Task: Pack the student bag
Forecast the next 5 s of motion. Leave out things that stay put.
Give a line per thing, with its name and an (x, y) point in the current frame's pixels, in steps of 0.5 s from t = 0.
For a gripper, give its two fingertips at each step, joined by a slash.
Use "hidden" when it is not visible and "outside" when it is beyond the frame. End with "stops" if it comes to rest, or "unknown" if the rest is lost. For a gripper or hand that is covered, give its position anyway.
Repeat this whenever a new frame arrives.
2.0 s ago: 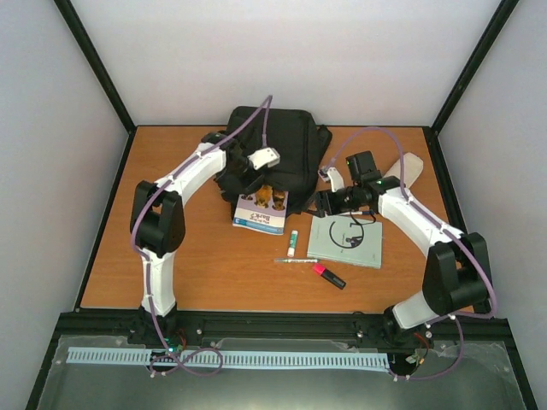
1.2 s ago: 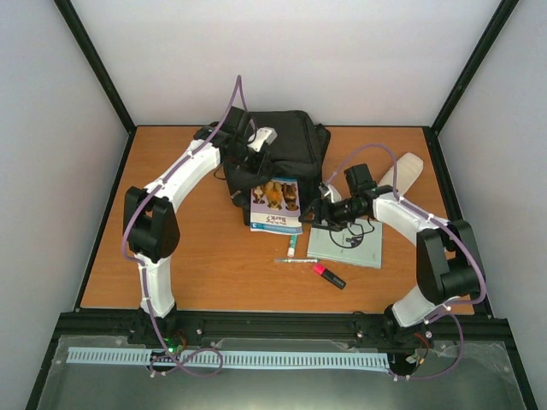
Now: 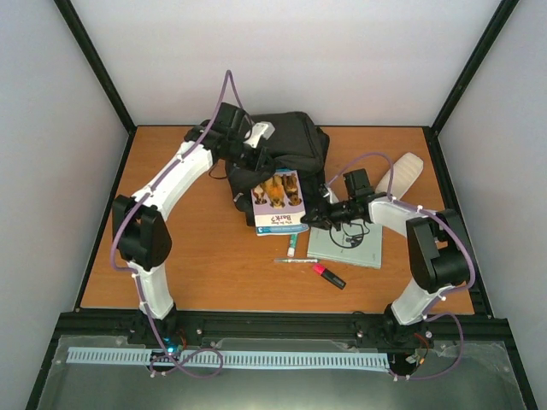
black backpack: (279, 167) (279, 169) (280, 171) (280, 174) (279, 181) (277, 182) (277, 182) (274, 182) (270, 182) (265, 183) (263, 182)
book with dogs on the cover: (279, 202) (283, 195) (288, 188) (289, 188) (285, 193) hidden hidden hidden hidden (262, 181) (262, 181)
robot's left gripper: (274, 166)/(275, 166) (274, 168)/(274, 168) (275, 171)/(275, 171) (276, 172)/(276, 172) (274, 178)/(274, 178) (270, 177)/(271, 178) (271, 178)/(271, 178) (267, 175)/(268, 175) (265, 178)/(265, 178) (258, 179)/(259, 179) (258, 179)/(258, 179)
robot's right gripper: (302, 220)/(302, 221) (308, 204)/(309, 205) (305, 188)/(309, 191) (315, 192)/(327, 193) (303, 210)/(304, 200) (289, 225)/(286, 212) (291, 216)/(288, 204) (281, 188)/(281, 183) (283, 200)/(282, 190) (280, 215)/(278, 205) (267, 232)/(264, 215)

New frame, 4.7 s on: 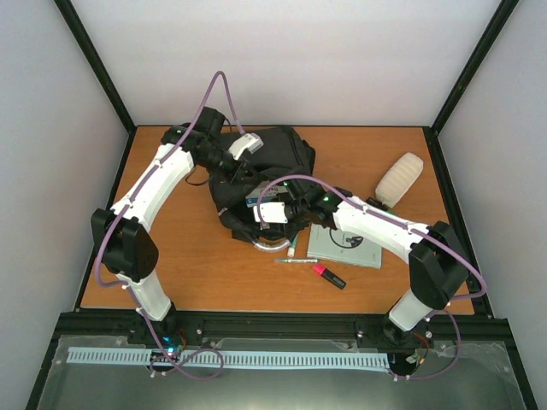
black backpack: (263, 183) (263, 182) (263, 182) (262, 181) (256, 180) (250, 179) (240, 183) (235, 185) stops
book with dogs on the cover: (262, 181) (262, 181) (261, 182) (261, 182) (255, 180) (249, 177) hidden hidden hidden hidden hidden
green and white glue stick: (292, 243) (292, 243) (292, 243) (292, 243) (298, 244) (303, 245) stops
robot's left gripper: (258, 179)/(258, 179) (258, 180)/(258, 180) (258, 179)/(258, 180) (257, 171)/(257, 171) (253, 162)/(254, 163) (242, 167)/(242, 168) (220, 194)/(220, 194) (214, 189)/(224, 198) (218, 160)/(236, 165) (239, 170)/(253, 185) (280, 208)/(290, 225)
robot's right gripper: (272, 222)/(269, 209) (266, 240)/(262, 221) (267, 243)/(266, 232) (266, 240)/(266, 240) (265, 242)/(265, 242) (258, 234)/(258, 231) (263, 231)/(261, 214) (298, 196)/(303, 181) (310, 131)/(321, 116) (334, 173)/(342, 161) (352, 219)/(360, 209)

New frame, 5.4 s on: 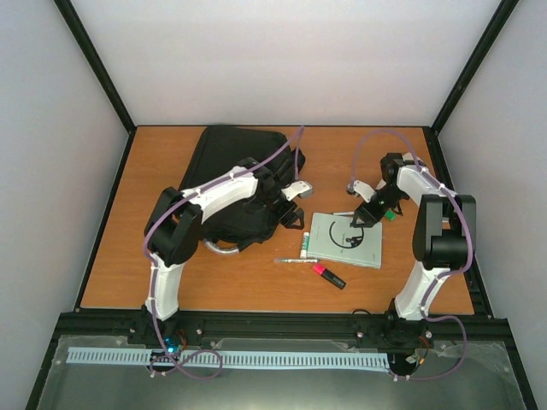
pale green book with a large G: (345, 240) (344, 242) (344, 245) (347, 248) (349, 249) (350, 249) (351, 246) (344, 238) (334, 232) (327, 230) (325, 229)
green and white glue stick: (304, 245) (303, 245) (299, 244) (296, 243) (298, 244) (299, 244) (283, 241) (271, 238) stops
silver pen: (296, 261) (296, 261) (296, 261) (296, 261) (296, 261) (296, 261) (296, 261) (291, 260) (284, 259) (277, 258) (275, 258)
white marker with blue cap: (353, 213) (353, 213) (353, 213) (354, 212) (355, 211) (355, 211) (355, 208) (356, 204) stops
robot's left gripper: (290, 216)/(303, 228) (300, 214)/(314, 224) (310, 216)/(321, 223) (314, 205)/(326, 214) (303, 218)/(313, 227) (312, 248)/(318, 256) (312, 251)/(322, 260) (316, 230)/(328, 237) (303, 214)/(323, 220) (296, 226)/(317, 225) (305, 227)/(324, 220)
robot's right gripper: (354, 226)/(362, 217) (352, 227)/(360, 219) (353, 233)/(361, 227) (363, 238)/(370, 235) (366, 242)/(375, 239) (366, 242)/(375, 239) (366, 241)/(375, 239) (362, 240)/(371, 238) (347, 234)/(355, 233) (345, 234)/(352, 234) (343, 235)/(349, 235)

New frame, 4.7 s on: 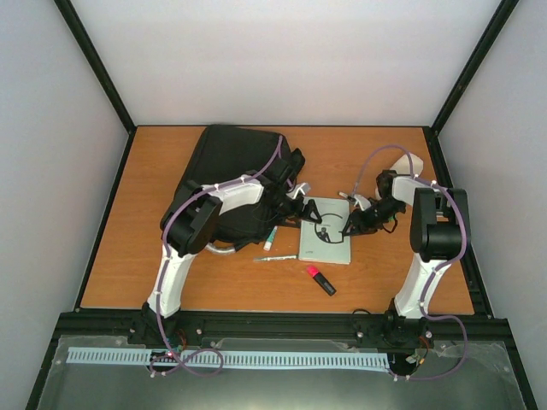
pale green book with a large G: (325, 230) (326, 228) (327, 225) (317, 202) (298, 166) (280, 132) (275, 130) (272, 130) (276, 139) (277, 140) (277, 145)
robot's left gripper: (301, 228)/(321, 223) (308, 226)/(323, 221) (314, 221)/(322, 217) (316, 219)/(319, 217) (300, 193)/(303, 192) (263, 133)/(265, 132) (259, 129)/(259, 128) (252, 125)/(251, 125) (257, 136)/(257, 135) (258, 134)/(258, 132) (257, 146)/(258, 141)
robot's right gripper: (343, 235)/(349, 235) (343, 235)/(349, 235) (343, 234)/(350, 235) (343, 235)/(351, 235) (355, 186)/(366, 181) (351, 151)/(368, 143) (309, 149)/(315, 147) (299, 152)/(304, 155) (313, 160)/(313, 158) (287, 153)/(290, 153) (288, 147)/(291, 151)

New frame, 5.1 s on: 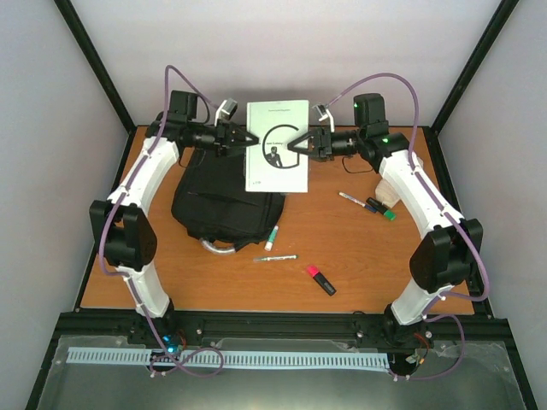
black backpack: (232, 185) (232, 185) (233, 185) (235, 185) (237, 185) (237, 185) (240, 182) (247, 172) (252, 168) stops
book with dogs on the cover: hidden hidden hidden hidden hidden hidden hidden (253, 169) (260, 164) stops
pale green book with a large G: (277, 146) (287, 148) (306, 156) (332, 171) (335, 189) (336, 191) (336, 195) (323, 203) (312, 228) (294, 222) (281, 209)
robot's left gripper: (257, 147)/(258, 142) (258, 156)/(259, 151) (239, 172)/(245, 175) (215, 207)/(217, 226) (225, 224)/(224, 240) (231, 223)/(230, 237) (231, 221)/(231, 222) (253, 168)/(253, 169) (264, 167)/(264, 168) stops
robot's right gripper: (289, 147)/(292, 150) (292, 148)/(293, 149) (325, 149)/(328, 149) (339, 169)/(342, 165) (341, 188)/(344, 183) (341, 191)/(345, 187) (342, 195)/(345, 191) (330, 189)/(333, 188) (322, 218)/(324, 221) (304, 216)/(306, 219) (288, 201)/(290, 204)

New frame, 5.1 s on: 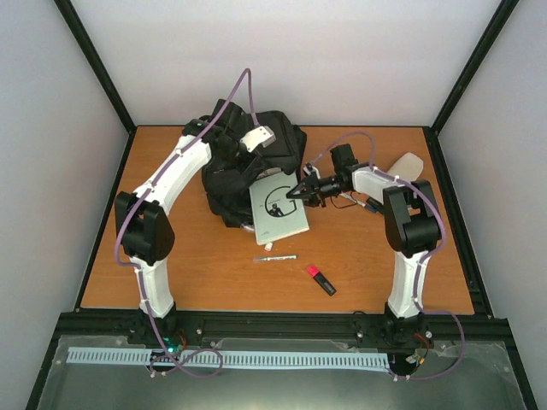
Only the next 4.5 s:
pale green book with a large G: (279, 207) (277, 203) (278, 204) (277, 205) (277, 206) (274, 201) (270, 193) (265, 185) (263, 180) (257, 165)
robot's right gripper: (286, 197)/(288, 201) (280, 188)/(285, 196) (286, 192)/(301, 195) (304, 204)/(314, 194) (309, 244)/(306, 222) (298, 238)/(295, 223) (284, 215)/(283, 206) (268, 223)/(265, 210) (259, 215)/(257, 206) (247, 192)/(247, 185)

